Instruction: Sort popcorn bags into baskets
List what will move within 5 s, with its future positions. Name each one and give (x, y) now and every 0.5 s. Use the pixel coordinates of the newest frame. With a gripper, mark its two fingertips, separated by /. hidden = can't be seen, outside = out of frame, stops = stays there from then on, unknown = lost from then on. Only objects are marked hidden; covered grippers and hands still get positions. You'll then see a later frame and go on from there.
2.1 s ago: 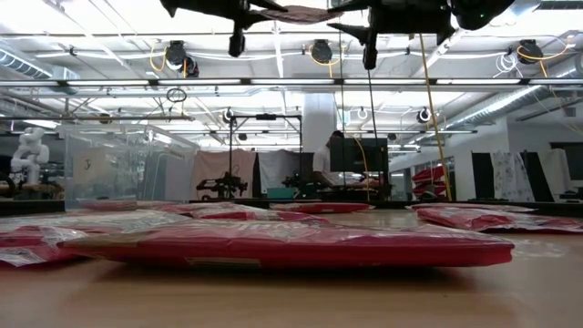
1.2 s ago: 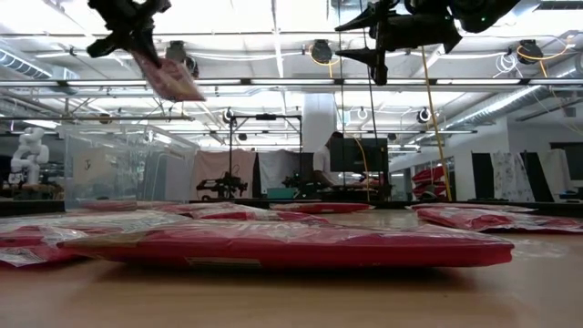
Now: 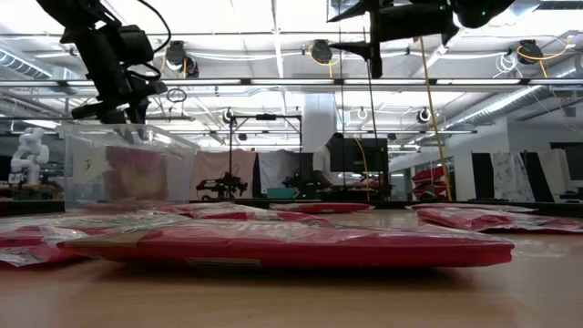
red popcorn bag: (137, 174) (136, 185) (135, 197) stops
red popcorn bag: (322, 208) (322, 208) (322, 208) (322, 208) (322, 208) (322, 208) (322, 208) (317, 208) (306, 208) (296, 208) (296, 208)
robot's left gripper: (135, 143)/(146, 139) (151, 108)/(162, 103) (180, 80)/(186, 71) (207, 66)/(212, 57) (232, 79)/(238, 70) (237, 80)/(243, 71) (239, 78)/(245, 67) (242, 72)/(248, 59) (233, 83)/(241, 73) (222, 104)/(231, 95) (250, 140)/(258, 132)
robot's right gripper: (327, 23)/(329, 44) (319, 14)/(322, 36) (328, 55)/(339, 76) (359, 86)/(373, 102) (418, 135)/(434, 139) (380, 163)/(396, 172) (353, 190)/(376, 203) (342, 206)/(359, 216) (338, 202)/(338, 202) (331, 171)/(332, 172) (330, 172)/(342, 184)

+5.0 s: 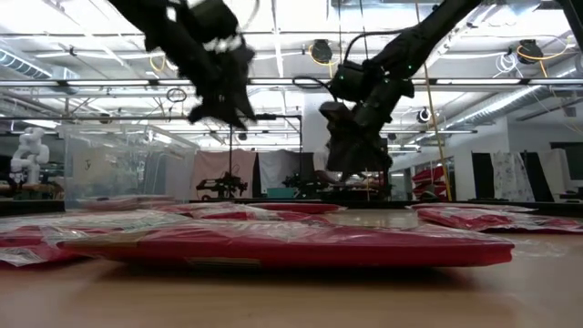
red popcorn bag: (296, 208) (296, 208) (297, 208) (298, 208) (304, 204) (310, 198) (319, 193) (329, 189) (332, 184) (338, 175) (339, 104)
robot's left gripper: (249, 133)/(257, 124) (274, 189)/(281, 185) (264, 207)/(267, 207) (267, 206)/(270, 206) (273, 204)/(275, 203) (275, 135)/(281, 129) (268, 122)/(278, 110) (293, 164)/(309, 142) (308, 197)/(321, 173) (320, 169)/(321, 167) (329, 98)/(329, 96)
robot's right gripper: (328, 170)/(340, 181) (336, 183)/(352, 199) (339, 193)/(339, 189) (342, 214)/(339, 205) (333, 221)/(330, 211) (333, 211)/(333, 210) (345, 170)/(345, 170) (346, 169)/(346, 169) (346, 169)/(346, 169) (344, 162)/(345, 163) (358, 92)/(366, 105)

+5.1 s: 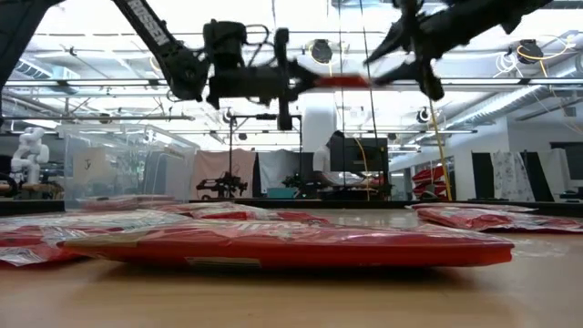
red popcorn bag: (339, 82) (328, 45) (312, 18) (298, 4) (303, 12) (300, 21) (297, 25) (291, 24) (273, 25) (250, 29) (226, 34)
robot's left gripper: (327, 79)/(327, 76) (309, 33)/(309, 30) (288, 23)/(287, 21) (283, 6)/(283, 3) (282, 15)/(282, 10) (290, 41)/(291, 18) (290, 37)/(291, 17) (289, 30)/(289, 28) (269, 24)/(269, 22) (240, 48)/(240, 46) (220, 52)/(220, 50)
robot's right gripper: (364, 67)/(371, 84) (366, 3)/(369, 23) (367, 0)/(371, 23) outside/(321, 24) (312, 16)/(312, 23) (312, 30)/(312, 30) (314, 34)/(314, 34) (315, 32)/(315, 35) (316, 28)/(316, 48) (322, 36)/(323, 57) (327, 48)/(329, 67)

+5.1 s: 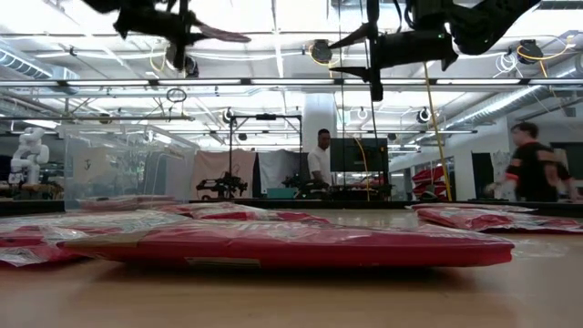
red popcorn bag: (221, 35) (173, 87) (150, 123) (144, 145) (143, 151) (142, 175) (139, 194) (139, 195) (139, 195) (135, 195) (134, 195)
robot's left gripper: (221, 35)/(221, 34) (179, 84)/(180, 83) (157, 116)/(158, 115) (154, 139)/(157, 138) (151, 145)/(155, 144) (146, 144)/(160, 141) (149, 145)/(162, 142) (130, 175)/(145, 174) (144, 178)/(165, 176) (147, 178)/(161, 177) (155, 140)/(163, 138)

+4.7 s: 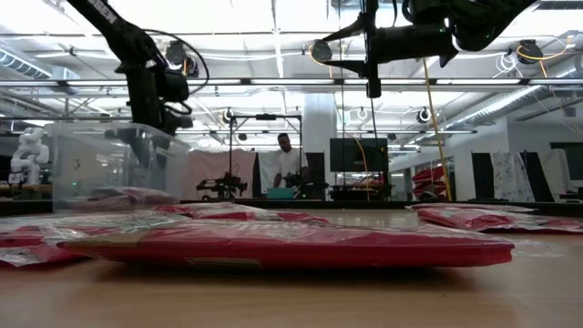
red popcorn bag: (127, 202) (128, 202) (128, 202) (107, 198) (119, 200) (138, 202) (147, 202) (149, 202) (148, 202) (152, 202) (154, 202)
red popcorn bag: (133, 195) (134, 195) (134, 195) (113, 190) (123, 191) (142, 194) (151, 195) (154, 195) (153, 195) (160, 196) (163, 196)
red popcorn bag: (101, 205) (102, 205) (102, 205) (94, 202) (106, 203) (119, 205) (128, 206) (130, 206) (129, 205) (135, 205) (139, 205)
clear plastic bin: (118, 168) (120, 168) (121, 168) (101, 162) (114, 164) (132, 167) (143, 168) (146, 168) (144, 168) (149, 168) (152, 168)
robot's left gripper: (151, 169)/(163, 167) (151, 147)/(154, 145) (141, 175)/(139, 176) (133, 179)/(131, 183) (122, 172)/(123, 173) (127, 188)/(124, 191) (141, 201)/(140, 202) (153, 170)/(153, 170) (153, 183)/(157, 182) (158, 200)/(166, 200) (170, 197)/(170, 197)
robot's right gripper: (322, 42)/(324, 62) (322, 42)/(324, 63) (320, 33)/(321, 55) (321, 31)/(321, 52) stops

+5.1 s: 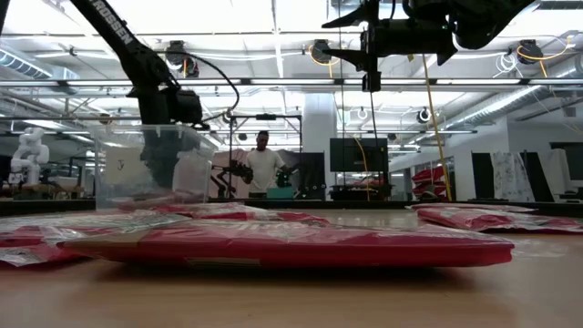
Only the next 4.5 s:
red popcorn bag: (164, 196) (171, 172) (173, 133) (193, 66) hidden hidden hidden hidden hidden (267, 1)
robot's left gripper: (170, 192)/(171, 192) (174, 169)/(174, 169) (170, 134)/(170, 134) (186, 69)/(186, 69) outside outside outside outside outside (235, 10)/outside
robot's right gripper: (322, 28)/(322, 50) (322, 30)/(322, 52) (321, 33)/(322, 54) (311, 22)/(311, 43) outside/(278, 16) outside/(273, 6) outside outside outside outside

